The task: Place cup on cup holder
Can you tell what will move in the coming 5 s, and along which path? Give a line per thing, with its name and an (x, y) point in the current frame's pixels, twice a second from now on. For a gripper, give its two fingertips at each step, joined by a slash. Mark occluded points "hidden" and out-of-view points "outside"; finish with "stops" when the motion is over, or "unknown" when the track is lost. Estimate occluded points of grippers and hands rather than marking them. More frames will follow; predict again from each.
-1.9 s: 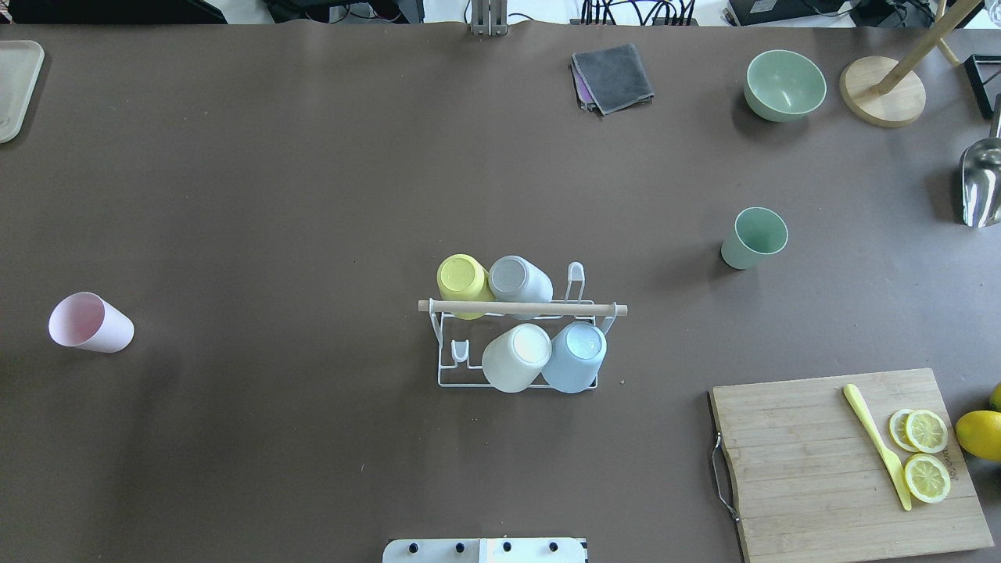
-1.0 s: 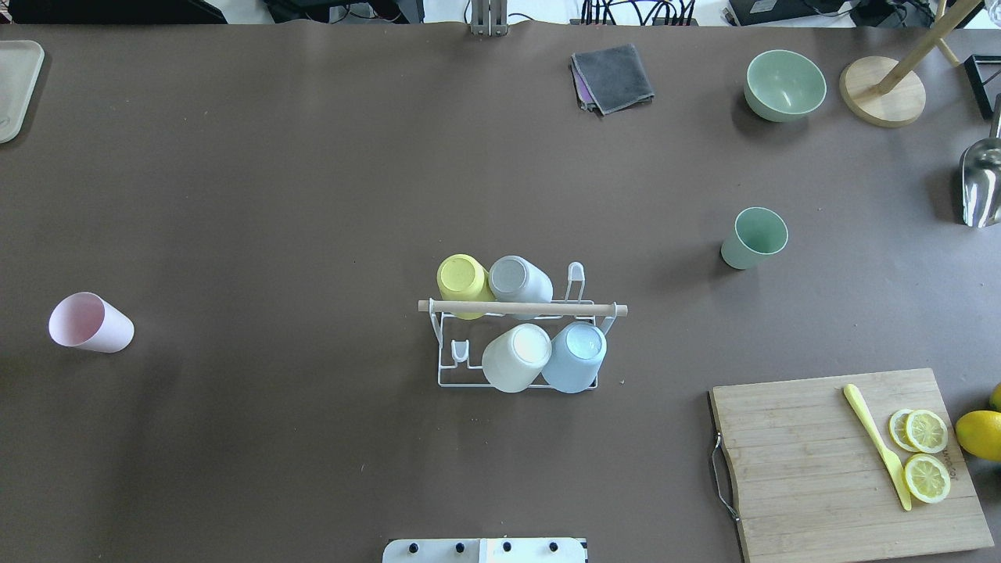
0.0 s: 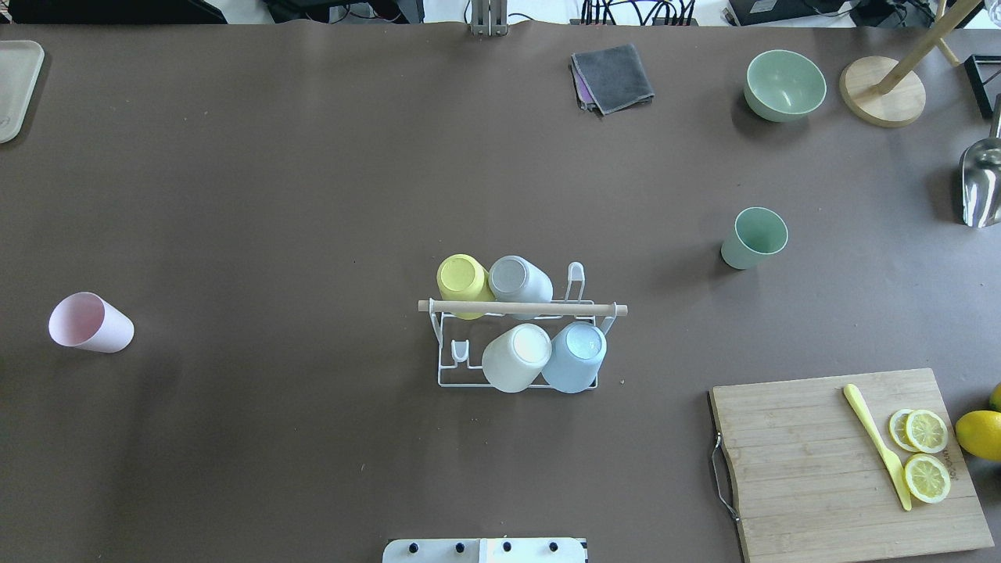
robot's left gripper: outside outside outside outside outside/(52, 214) (48, 234)/(102, 251) (82, 264)/(133, 281) (102, 285)/(153, 298) (108, 312)/(157, 327) (97, 312)/(145, 332) (93, 315)/(139, 337)
robot's right gripper: outside outside outside outside outside (985, 215)/outside (896, 214)/(952, 177) (804, 204)/(838, 158) (750, 217)/(774, 166) (734, 240)/(754, 190) (735, 255)/(745, 205)

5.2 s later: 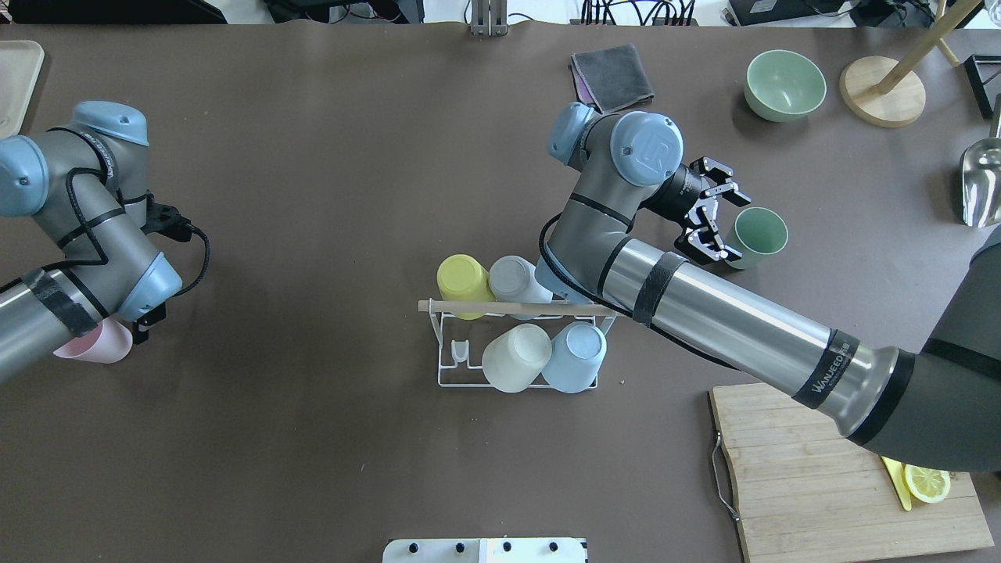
robot's left gripper: (91, 317)/(138, 340) (85, 324)/(131, 349) (80, 327)/(126, 354) (77, 328)/(123, 355) (78, 331)/(121, 358) (80, 339)/(108, 361) (56, 334)/(84, 356) (11, 290)/(42, 312) outside outside/(21, 206) (20, 135)/(50, 164)
robot's right gripper: (736, 258)/(743, 208) (734, 260)/(739, 210) (738, 256)/(742, 207) (744, 243)/(748, 194) (751, 243)/(756, 193) (758, 242)/(763, 192) (763, 243)/(768, 193) (758, 243)/(766, 193) (766, 237)/(782, 190) (755, 232)/(784, 191) (736, 225)/(769, 186)

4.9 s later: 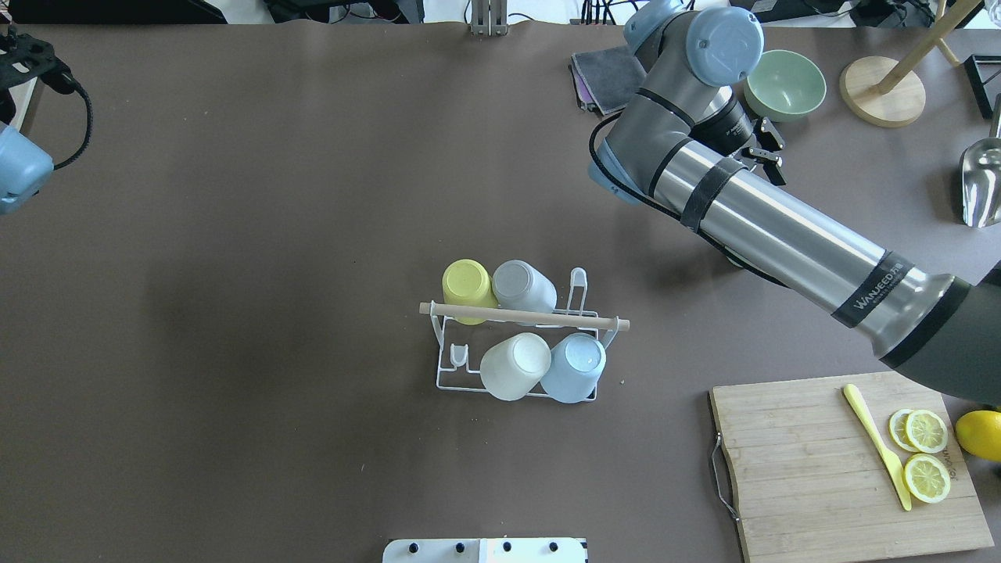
pink cup: hidden (27, 163) (47, 168) (86, 148) (100, 154) (133, 159) (196, 156) (238, 184) (289, 224) (344, 268) (384, 305)
green cup: (755, 238) (755, 238) (755, 238) hidden hidden (757, 236) (759, 237) (762, 239) (772, 234) (790, 217) hidden
robot's left gripper: (13, 140)/(44, 170) (33, 149)/(61, 178) (67, 138)/(92, 169) (102, 116)/(125, 148) (126, 127)/(143, 163) (153, 118)/(169, 157) (221, 122)/(241, 162) (270, 158)/(295, 195) (315, 197)/(342, 229) (355, 225)/(382, 260) (395, 264)/(421, 303)
robot's right gripper: (737, 226)/(770, 187) (736, 223)/(769, 186) (729, 229)/(763, 192) (727, 241)/(761, 205) (727, 255)/(761, 219) (731, 261)/(764, 226) (733, 269)/(766, 233) (736, 274)/(768, 237) (743, 273)/(768, 243) (760, 253)/(784, 226) (783, 231)/(810, 204)

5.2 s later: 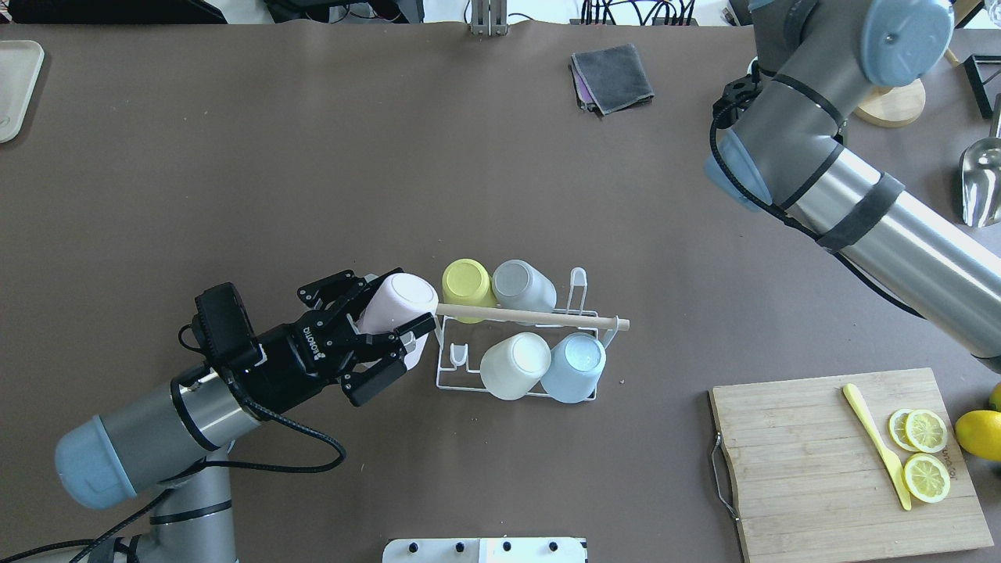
pink cup: (396, 317) (430, 338) (452, 340) (468, 336) (477, 332) (475, 334) (474, 337) (473, 338) (469, 332) (462, 341) (458, 350)
green cup: hidden (847, 188) (845, 183) (829, 169) (810, 149) (806, 124) (807, 99) (776, 83) (718, 97) (616, 164) (573, 206)
robot's left gripper: (407, 277)/(433, 318) (447, 303)/(472, 349) (475, 304)/(502, 348) (488, 300)/(516, 344) (486, 295)/(514, 339) (484, 297)/(512, 341) (484, 301)/(510, 345) (483, 303)/(509, 347) (476, 295)/(504, 338) (466, 291)/(498, 343) (454, 294)/(493, 358)
robot's right gripper: (791, 227)/(819, 201) (814, 210)/(840, 188) (802, 200)/(819, 178) (785, 188)/(797, 166) (775, 168)/(782, 140) (778, 146)/(785, 110) (777, 122)/(788, 83) (751, 92)/(769, 51) (665, 104)/(688, 68) (557, 174)/(586, 144) (533, 209)/(563, 182)

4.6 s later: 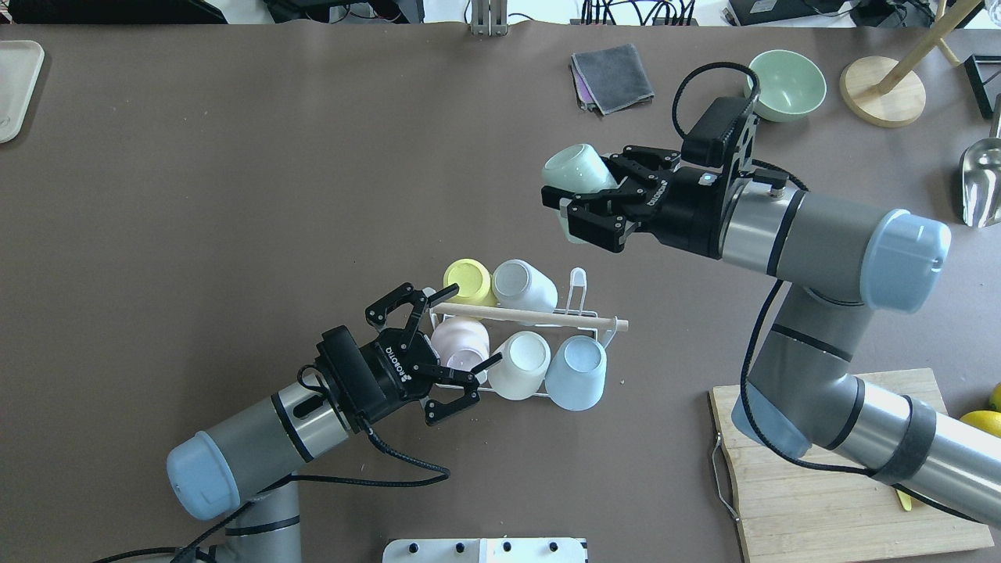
green cup: (582, 189) (570, 211) (563, 229) (561, 239) (560, 249) (562, 258) (565, 263) (569, 257) (571, 253) (570, 263) (570, 275)
robot's left gripper: (461, 292)/(498, 352) (449, 293)/(488, 358) (422, 275)/(463, 343) (403, 214)/(438, 280) (377, 185)/(411, 245) (322, 174)/(358, 226) (237, 171)/(272, 218) (173, 174)/(209, 216) (157, 165)/(195, 205) (146, 171)/(186, 209) (110, 159)/(152, 197)
robot's right gripper: (541, 190)/(571, 160) (533, 212)/(564, 185) (522, 236)/(551, 207) (523, 244)/(551, 214) (524, 253)/(551, 221) (529, 266)/(552, 231) (532, 270)/(553, 234) (532, 268)/(552, 232) (545, 251)/(564, 215) (534, 276)/(552, 239) (540, 280)/(557, 242)

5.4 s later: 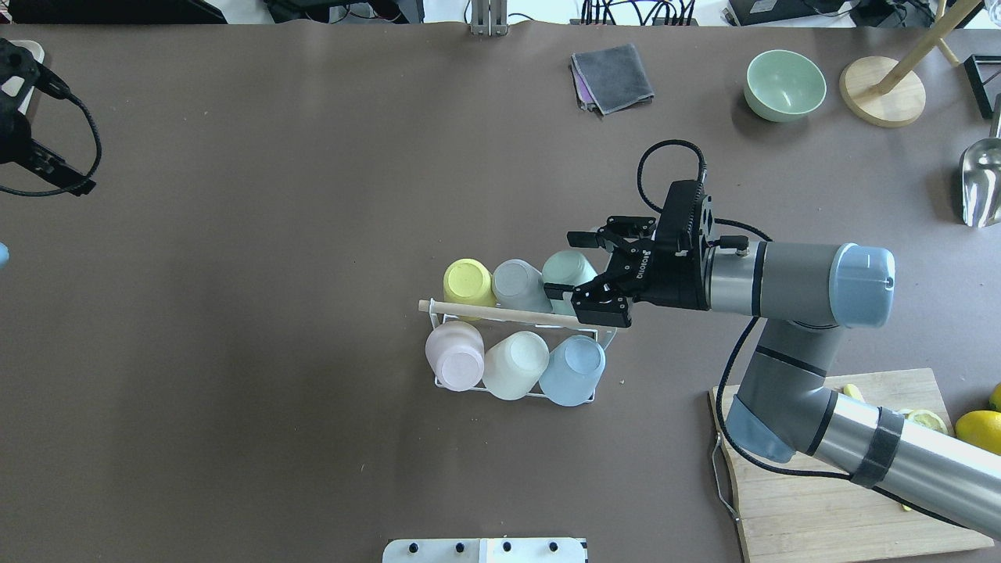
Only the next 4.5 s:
robot's left gripper: (39, 150)/(88, 186) outside outside outside outside outside outside outside outside outside
robot's right gripper: (542, 282)/(562, 239) (545, 285)/(568, 233) (581, 252)/(604, 202) (706, 195)/(736, 167) (817, 181)/(870, 167) (929, 232)/(992, 237) outside outside outside outside

